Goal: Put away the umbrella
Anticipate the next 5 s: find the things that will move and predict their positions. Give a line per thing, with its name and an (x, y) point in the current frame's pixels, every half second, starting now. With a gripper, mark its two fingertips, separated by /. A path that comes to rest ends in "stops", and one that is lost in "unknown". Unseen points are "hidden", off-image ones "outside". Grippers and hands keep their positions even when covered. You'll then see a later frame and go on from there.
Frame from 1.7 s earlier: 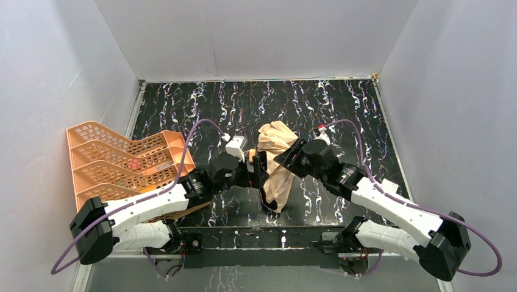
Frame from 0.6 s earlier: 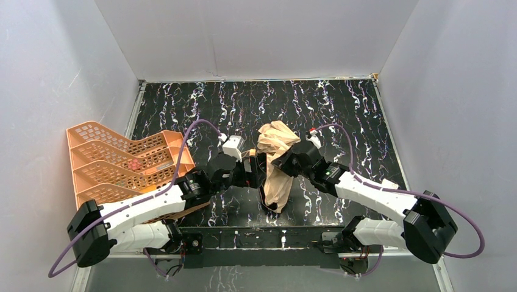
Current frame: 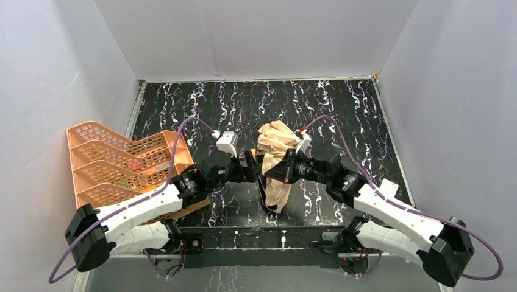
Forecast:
robot's left gripper: (242, 165)/(262, 167) (243, 163)/(263, 163) (259, 181)/(274, 182) (267, 196)/(278, 198) (273, 199)/(274, 199) (272, 208)/(273, 208) (271, 216)/(273, 217) (267, 214)/(272, 216) (252, 162)/(267, 163) (256, 155)/(270, 153) (265, 155)/(268, 154)
robot's right gripper: (265, 173)/(265, 173) (267, 205)/(267, 205) (275, 222)/(275, 222) (274, 219)/(274, 219) (275, 215)/(277, 212) (287, 178)/(288, 178) (273, 189)/(273, 189) (280, 198)/(280, 198) stops

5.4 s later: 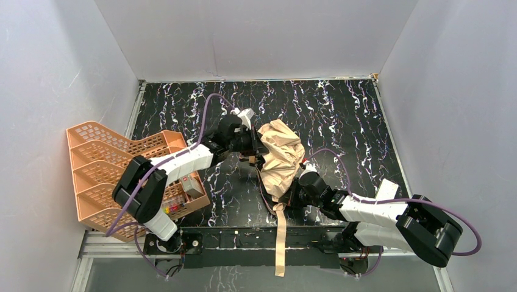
robot's left gripper: (268, 150)/(269, 150) (267, 134)/(276, 136) (254, 142)/(269, 143) (272, 149)/(282, 148) (279, 138)/(285, 137) (278, 130)/(284, 130) (270, 118)/(272, 117) (258, 131)/(267, 131) (269, 136)/(275, 134) (274, 132)/(274, 132) (273, 123)/(273, 123)

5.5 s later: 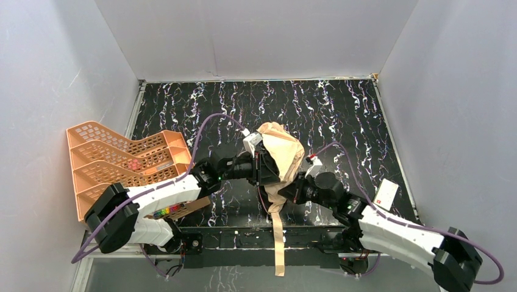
robot's left gripper: (279, 179)/(281, 180) (274, 200)/(279, 202) (269, 209)/(277, 212) (268, 212)/(277, 215) (268, 212)/(277, 215) (260, 177)/(275, 181) (252, 131)/(268, 128) (261, 129)/(274, 124) (271, 122)/(276, 120) (274, 116)/(275, 116) (273, 99)/(275, 99)
robot's right gripper: (279, 191)/(279, 191) (291, 183)/(291, 183) (278, 175)/(278, 175) (268, 178)/(268, 178) (277, 193)/(277, 193) stops

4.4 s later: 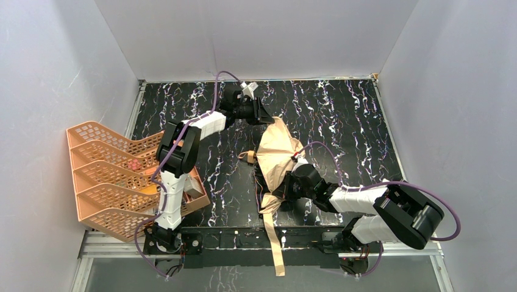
robot's left gripper: (273, 122)/(275, 121) (276, 103)/(277, 103) (264, 107)/(272, 106) (259, 133)/(273, 129) (269, 132)/(278, 127) (273, 126)/(281, 120) (271, 126)/(280, 122) (267, 132)/(278, 127) (275, 130)/(284, 125) (281, 117)/(287, 113) (282, 121)/(284, 120)

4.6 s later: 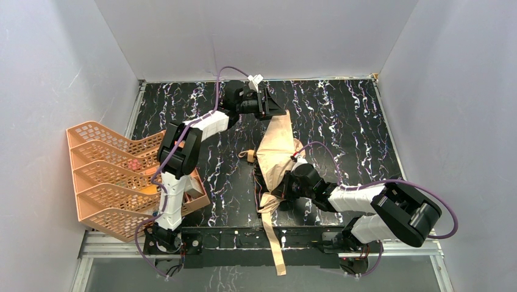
robot's left gripper: (281, 117)/(287, 113) (282, 121)/(284, 120) (283, 116)/(283, 116) (279, 110)/(282, 110) (280, 113)/(284, 112) (282, 112)/(287, 111) (286, 110)/(286, 110) (282, 125)/(282, 125) (275, 168)/(277, 169) (274, 186)/(277, 187) (276, 195)/(277, 196)

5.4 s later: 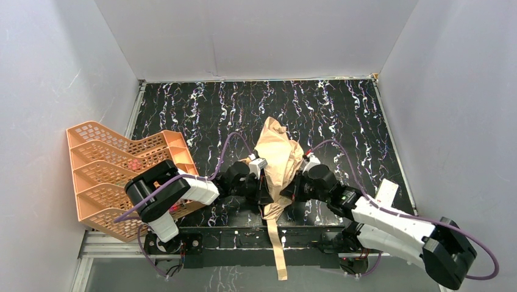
robot's left gripper: (273, 201)/(274, 202) (273, 201)/(273, 202) (273, 202)/(274, 202) (261, 195)/(272, 199) (250, 130)/(266, 130) (264, 119)/(280, 122) (270, 125)/(273, 125) (263, 115)/(263, 115) (264, 107)/(266, 106) (258, 99)/(262, 97) (247, 107)/(258, 101)
robot's right gripper: (280, 192)/(280, 192) (271, 170)/(271, 170) (273, 183)/(273, 183) (275, 191)/(275, 191) stops

